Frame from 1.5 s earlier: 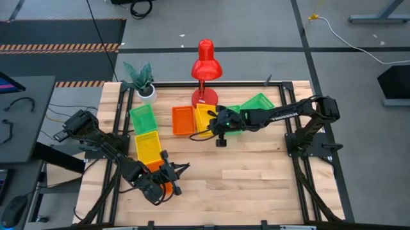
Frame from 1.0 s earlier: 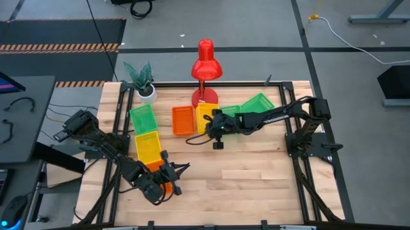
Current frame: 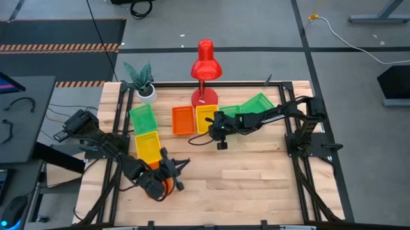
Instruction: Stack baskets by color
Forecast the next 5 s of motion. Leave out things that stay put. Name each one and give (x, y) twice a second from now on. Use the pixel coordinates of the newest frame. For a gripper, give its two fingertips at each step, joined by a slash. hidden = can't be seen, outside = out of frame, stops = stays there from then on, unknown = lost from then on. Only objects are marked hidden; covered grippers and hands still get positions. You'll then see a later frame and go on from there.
robot's left gripper: (191, 159)/(191, 160) (178, 130)/(178, 130) (169, 122)/(169, 122) (166, 122)/(166, 122) (171, 116)/(171, 116) (177, 113)/(177, 113) (164, 121)/(164, 121) (171, 116)/(171, 116) (172, 114)/(172, 114) (175, 124)/(176, 124) (189, 145)/(189, 145)
robot's right gripper: (210, 136)/(209, 130) (206, 134)/(206, 132) (205, 135)/(205, 132) (219, 136)/(219, 131) (243, 147)/(244, 142) (244, 152)/(245, 147) (244, 151)/(245, 147) (244, 152)/(245, 147) (244, 152)/(245, 147) (249, 133)/(251, 129) (249, 119)/(252, 114)

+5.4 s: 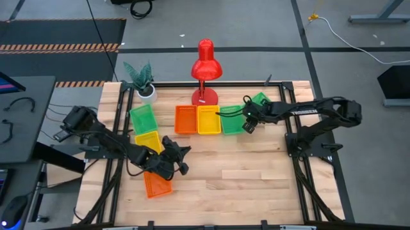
green basket: (257, 107) (252, 104) (234, 116) (233, 119) (233, 121) (231, 120) stops
robot's left gripper: (191, 148)/(191, 148) (191, 148)/(191, 148) (191, 148)/(191, 148) (191, 148)/(191, 148) (191, 148)/(191, 148) (191, 148)/(191, 148) (191, 148)/(191, 148) (180, 128)/(180, 128) (154, 145)/(154, 145) (140, 166)/(143, 171) (141, 161)/(142, 167)
robot's right gripper: (248, 118)/(252, 114) (253, 114)/(253, 114) (239, 130)/(239, 130) (238, 133)/(238, 131) (243, 132)/(244, 128) (246, 134)/(247, 132) (244, 132)/(245, 131) (239, 141)/(240, 139) (230, 162)/(230, 160) stops

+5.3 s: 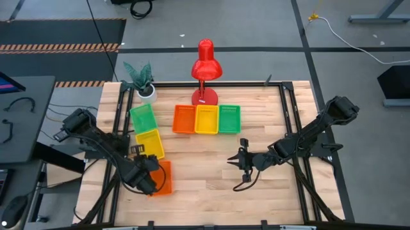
yellow basket: (150, 146) (151, 143) (152, 142) (153, 142) (169, 135) (192, 124) (206, 117) stops
robot's left gripper: (145, 160)/(146, 164) (150, 159)/(151, 162) (151, 154)/(153, 159) (155, 156)/(156, 158) (168, 158)/(168, 158) (198, 148)/(198, 149) (207, 125)/(207, 126) (205, 131)/(205, 131) (205, 129)/(205, 131) (211, 124)/(212, 129) (193, 143)/(194, 146)
robot's right gripper: (228, 162)/(228, 160) (228, 162)/(228, 160) (231, 169)/(230, 166) (243, 183)/(243, 180) (261, 189)/(260, 187) (263, 188)/(262, 186) (262, 186)/(261, 184) (260, 185)/(260, 182) (260, 184)/(259, 182) (260, 184)/(259, 182) (258, 181)/(258, 178)

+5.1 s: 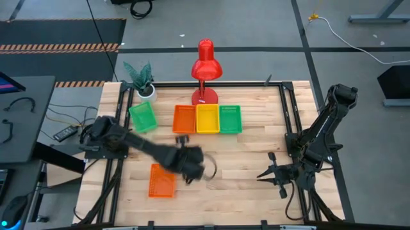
orange basket: (162, 180) (162, 180) (162, 180) (162, 180) (163, 180) (168, 169) (175, 139) (180, 117) (182, 117) (185, 118) (187, 121)
robot's left gripper: (193, 152)/(194, 155) (171, 202)/(172, 204) (162, 202)/(164, 207) (164, 194)/(165, 203) (163, 197)/(163, 200) (173, 190)/(173, 191) (183, 156)/(183, 156) (179, 125)/(179, 125) (183, 126)/(183, 126) (186, 130)/(186, 131) (189, 133)/(189, 133)
robot's right gripper: (258, 180)/(257, 178) (255, 177)/(254, 175) (249, 170)/(249, 168) stops

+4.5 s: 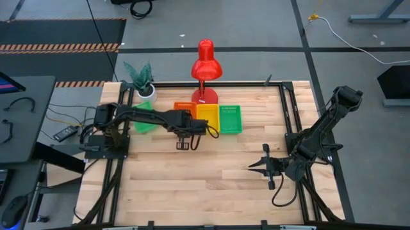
green basket: (143, 117) (143, 117) (143, 117) (143, 117) (143, 117) (143, 117) (142, 119) (141, 125) (171, 151) (204, 159) (229, 160)
robot's left gripper: (186, 130)/(186, 131) (189, 133)/(189, 133) (190, 131)/(190, 134) (188, 128)/(189, 133) (182, 125)/(183, 130) (160, 123)/(162, 126) (141, 129)/(145, 133) (147, 138)/(147, 139) (167, 157)/(167, 157) (201, 195)/(201, 195) (227, 172)/(228, 175)

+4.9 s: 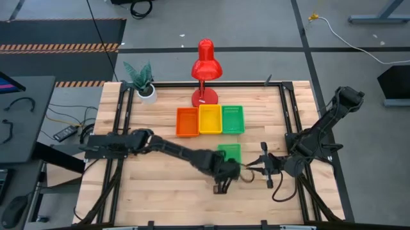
green basket: (229, 160) (232, 158) (233, 157) (232, 159) (233, 152) (234, 129) (232, 117) stops
robot's left gripper: (225, 175)/(225, 177) (230, 169)/(231, 175) (214, 193)/(213, 198) (208, 183)/(208, 185) (201, 173)/(201, 174) (203, 167)/(204, 169) (203, 167)/(204, 169) (203, 167)/(204, 169) (200, 166)/(201, 167) (176, 126)/(176, 126) (179, 128)/(179, 128)
robot's right gripper: (246, 168)/(246, 166) (249, 177)/(248, 175) (235, 179)/(234, 173) (232, 177)/(233, 171) (239, 171)/(239, 171) (235, 136)/(235, 136) (234, 132)/(234, 132) (235, 132)/(235, 128) (249, 132)/(251, 128) (251, 125)/(251, 124) (246, 126)/(246, 125)

